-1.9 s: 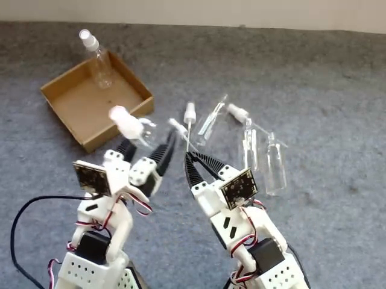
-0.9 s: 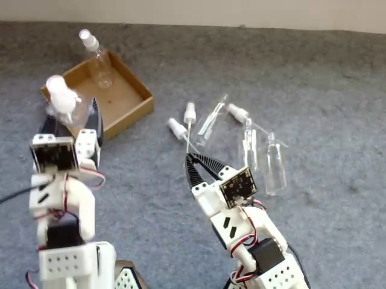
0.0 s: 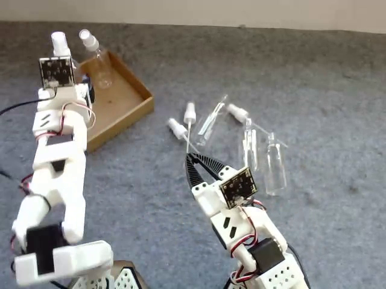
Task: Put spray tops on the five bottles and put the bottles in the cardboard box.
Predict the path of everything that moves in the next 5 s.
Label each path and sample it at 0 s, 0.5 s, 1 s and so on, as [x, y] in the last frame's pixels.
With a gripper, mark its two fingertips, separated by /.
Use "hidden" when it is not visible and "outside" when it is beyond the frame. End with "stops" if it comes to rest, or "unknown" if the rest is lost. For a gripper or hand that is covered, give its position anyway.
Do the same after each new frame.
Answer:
clear bottle with white spray top: [67, 64] [59, 65] [60, 66] [63, 64] [61, 72] [61, 74] [63, 75] stops
left gripper: [60, 78]/[85, 74] [52, 76]/[77, 69] [53, 78]/[78, 70] [55, 78]/[83, 70] [57, 85]/[85, 77] [58, 87]/[88, 79] [58, 87]/[91, 79] [58, 87]/[95, 79] [56, 90]/[104, 84] [52, 99]/[104, 93] [60, 115]/[123, 114]

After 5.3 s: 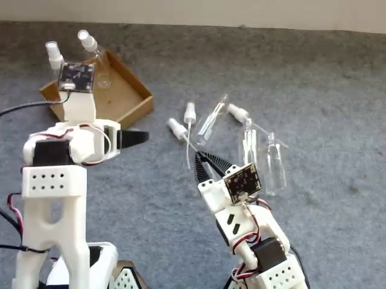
clear uncapped bottle: [210, 122] [210, 122] [210, 122] [211, 123] [212, 123] [212, 122] [212, 122] [211, 121] [207, 113] [191, 98] [160, 111]
left gripper: [78, 128]/[149, 136] [124, 141]/[186, 155] [161, 129]/[207, 147] [186, 128]/[223, 148] [193, 129]/[224, 149] [195, 128]/[218, 145] [195, 127]/[215, 146] [195, 126]/[211, 146] [194, 119]/[210, 136] [180, 103]/[199, 113] [154, 104]/[173, 108]
right gripper: [196, 153]/[200, 151] [226, 143]/[229, 141] [229, 141]/[233, 140] [231, 141]/[234, 140] [228, 142]/[232, 140] [225, 143]/[229, 141] stops

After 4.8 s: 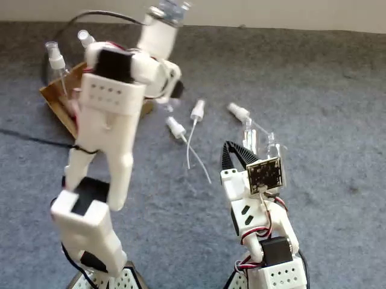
clear uncapped bottle: [171, 89] [144, 144] [119, 194] [107, 219] stops
left gripper: [160, 92]/[180, 96] [143, 122]/[162, 126] [128, 150]/[147, 153] [120, 164]/[139, 166] [110, 168]/[128, 169] [109, 169]/[128, 170] [109, 169]/[128, 171] [109, 171]/[128, 174] [108, 176]/[125, 182] [106, 182]/[123, 191] [103, 187]/[128, 203]
right gripper: [225, 143]/[229, 141] [225, 143]/[229, 141] [225, 143]/[229, 141] [225, 143]/[229, 141] [225, 143]/[229, 141] [225, 143]/[229, 141] [227, 143]/[230, 141] [233, 146]/[237, 144] [236, 149]/[239, 148] [238, 152]/[242, 151] [239, 152]/[242, 151]

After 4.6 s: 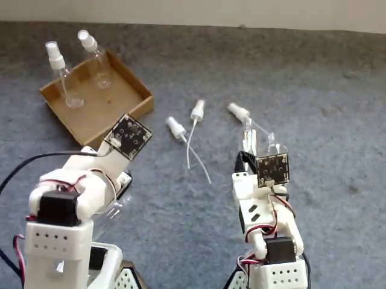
clear uncapped bottle: [106, 218] [106, 218] [106, 219] [107, 220] [107, 222] [104, 220] [97, 213] [97, 213] [102, 216] [104, 217] [106, 220]
left gripper: [106, 183]/[122, 193] [102, 188]/[130, 205] [100, 194]/[133, 216] [98, 200]/[130, 223] [97, 207]/[127, 230] [98, 204]/[123, 225] [103, 188]/[118, 199] [106, 184]/[127, 195] [103, 188]/[136, 208] [84, 200]/[115, 225] [88, 212]/[116, 240]

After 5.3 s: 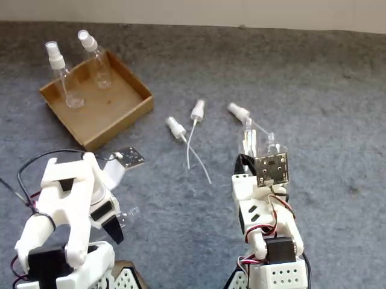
clear uncapped bottle: [109, 225] [106, 217] [115, 195] [140, 179] [144, 181] [148, 180] [153, 178] [153, 178] [150, 178] [145, 179] [142, 178]
left gripper: [92, 215]/[119, 244] [92, 214]/[115, 236] [103, 193]/[126, 211] [131, 175]/[158, 182] [134, 175]/[162, 180] [132, 176]/[166, 180] [130, 175]/[171, 180] [130, 171]/[172, 175] [130, 170]/[169, 174] [131, 173]/[162, 177] [130, 173]/[159, 179]

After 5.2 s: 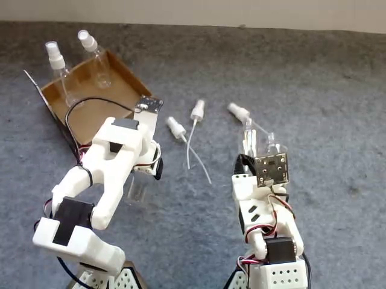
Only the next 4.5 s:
clear uncapped bottle: [141, 178] [141, 182] [138, 181] [136, 168] [135, 155] [133, 145] [130, 142] [127, 139] [125, 137] [124, 136]
left gripper: [130, 173]/[159, 180] [130, 175]/[158, 182] [128, 173]/[157, 180] [126, 162]/[157, 167] [124, 151]/[157, 153] [121, 142]/[156, 142] [115, 140]/[152, 139] [111, 138]/[149, 136] [109, 136]/[148, 132] [108, 136]/[147, 131]
right gripper: [239, 155]/[242, 154] [239, 155]/[242, 154] [239, 155]/[242, 154] [239, 155]/[242, 154] [239, 155]/[242, 154] [241, 155]/[244, 153] [251, 154]/[254, 153] [259, 154]/[262, 153] [261, 149]/[264, 148] [251, 128]/[255, 126]

